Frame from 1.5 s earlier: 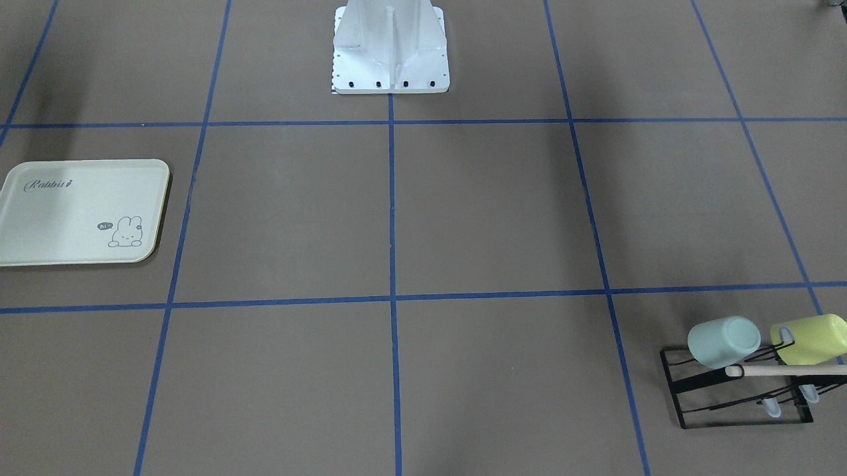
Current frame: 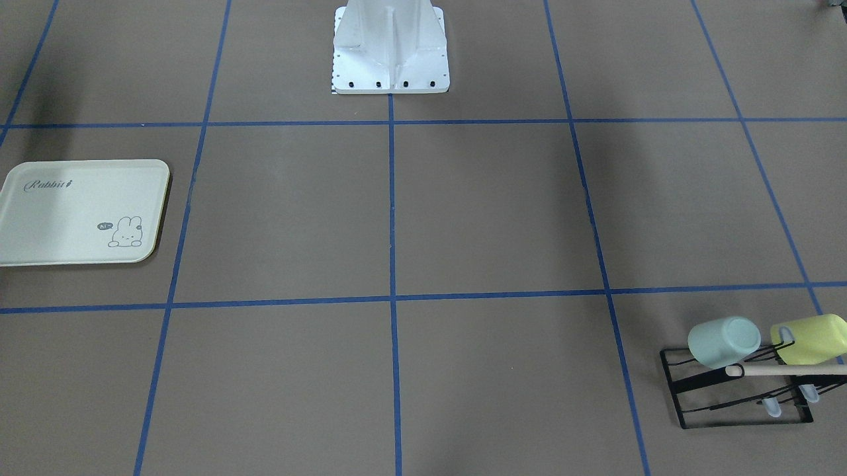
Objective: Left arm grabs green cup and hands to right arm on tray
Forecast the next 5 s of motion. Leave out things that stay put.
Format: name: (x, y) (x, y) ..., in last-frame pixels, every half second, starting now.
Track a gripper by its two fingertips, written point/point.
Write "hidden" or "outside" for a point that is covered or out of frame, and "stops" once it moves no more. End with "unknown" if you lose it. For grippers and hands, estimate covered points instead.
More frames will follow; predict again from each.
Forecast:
pale green cup: (724, 341) (724, 341) (724, 341) (724, 341) (724, 341) (723, 342) (722, 342) (731, 332) (745, 317) (759, 302) (711, 283)
robot's left gripper: outside outside (817, 287)/(757, 259) (769, 322)/(710, 299) (773, 334)/(713, 314) (762, 344)/(702, 324) (757, 345)/(700, 327) (755, 344)/(712, 331) (778, 341)/(731, 327) (800, 307)/(752, 290) (765, 285)/(719, 270)

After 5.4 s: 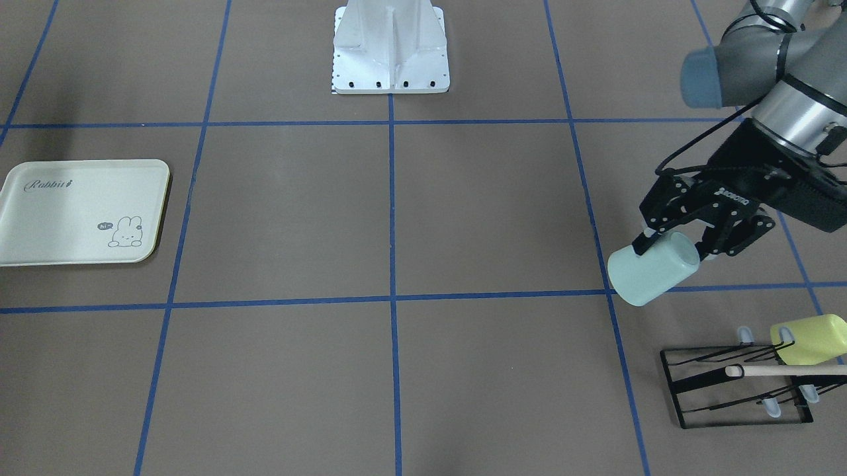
pale green cup: (652, 268) (577, 227) (501, 185) (443, 131) (407, 69) (393, 27) (386, 2) stops
robot's left gripper: (679, 269)/(637, 252) (574, 238)/(537, 219) (522, 199)/(488, 175) (460, 147)/(427, 115) (424, 81)/(399, 36) (407, 31)/outside (404, 17)/outside stops
robot's right gripper: outside outside outside (60, 96)/(55, 153) (97, 16)/(114, 95) outside/(186, 43) outside/(252, 17) outside/(305, 13) outside/(341, 14) outside/(359, 8) outside

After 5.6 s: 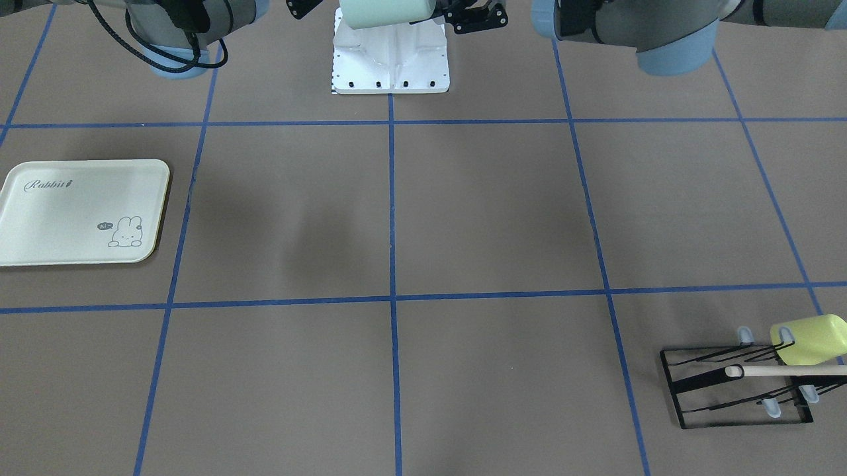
pale green cup: (386, 1) (368, 28) (350, 54) (285, 96) (178, 153) (75, 207) (36, 197) (28, 189) (40, 188) (56, 193) (66, 200)
robot's left gripper: (404, 18)/outside (414, 24)/outside (420, 33)/outside (436, 58)/outside (467, 120)/(437, 70) (533, 194)/(491, 164) (646, 230)/(596, 208) (792, 231)/(731, 213) outside/(845, 182) outside outside/(842, 143)
robot's right gripper: outside outside outside (301, 100)/(300, 102) (169, 180)/(168, 181) (82, 203)/(80, 203) (42, 197)/(40, 197) (36, 183)/(34, 182) (58, 185)/(56, 185) (75, 192)/(73, 192) (90, 202)/(88, 202)

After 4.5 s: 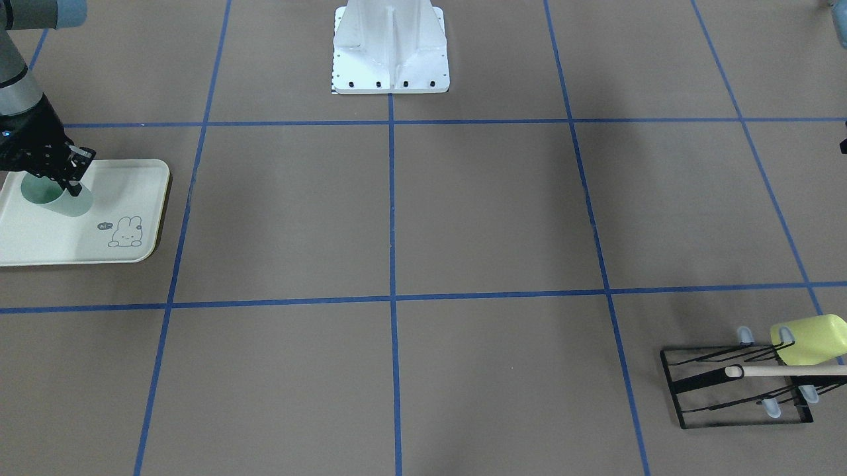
pale green cup: (57, 193) (67, 201) (77, 208) stops
robot's left gripper: outside outside/(842, 143) outside/(841, 143) outside/(841, 143) outside/(841, 142) outside/(842, 133) outside outside outside outside outside
robot's right gripper: (77, 193)/(75, 193) (91, 203)/(89, 202) (95, 209)/(93, 208) (112, 205)/(81, 202) (66, 191)/(11, 191) outside outside outside outside outside outside

